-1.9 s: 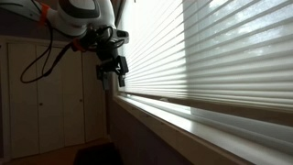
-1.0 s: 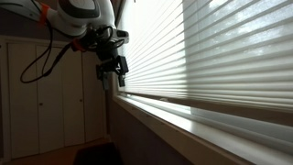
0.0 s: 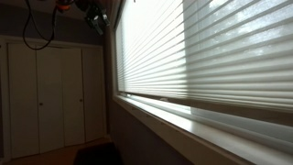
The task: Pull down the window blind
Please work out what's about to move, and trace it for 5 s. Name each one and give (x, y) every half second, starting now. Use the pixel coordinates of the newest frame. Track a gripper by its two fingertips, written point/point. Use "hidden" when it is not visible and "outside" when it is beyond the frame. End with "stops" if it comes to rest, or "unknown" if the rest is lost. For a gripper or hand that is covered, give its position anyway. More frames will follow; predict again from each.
gripper: (109, 25)/(103, 34) (110, 14)/(104, 21) (114, 11)/(108, 17) outside/(116, 6) outside outside outside/(131, 1) outside/(134, 2) (136, 1)/(135, 2) (135, 4)/(134, 5) (136, 10)/(135, 11)

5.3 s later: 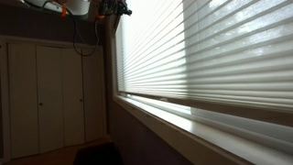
brown roller blind: (120, 12) (120, 14) (120, 15) (120, 16) (123, 16) (126, 17) (128, 18) (132, 20) (137, 22) (150, 23) (166, 25)
gripper: (133, 13)/(132, 15) (130, 22)/(129, 23) (128, 30)/(127, 32) (127, 32)/(127, 33) (131, 35)/(130, 36) (138, 50)/(137, 51) (136, 59)/(135, 59) (135, 74)/(134, 75) (132, 89)/(131, 90) (131, 98)/(130, 99) (129, 111)/(127, 112)

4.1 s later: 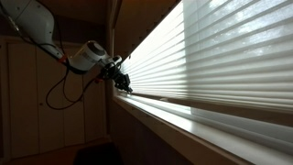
brown roller blind: (139, 22) (154, 24) (170, 26) (178, 27) (176, 26) (190, 34) (206, 48) (210, 60) (212, 66) (209, 56) (205, 46)
gripper: (132, 91)/(130, 92) (131, 101)/(129, 102) (128, 113)/(127, 114) (128, 116)/(126, 116) (130, 112)/(128, 113) (130, 119)/(129, 120) (127, 134)/(126, 135) (127, 142)/(126, 142) (126, 146)/(124, 147) (121, 161)/(114, 163) (119, 162)/outside

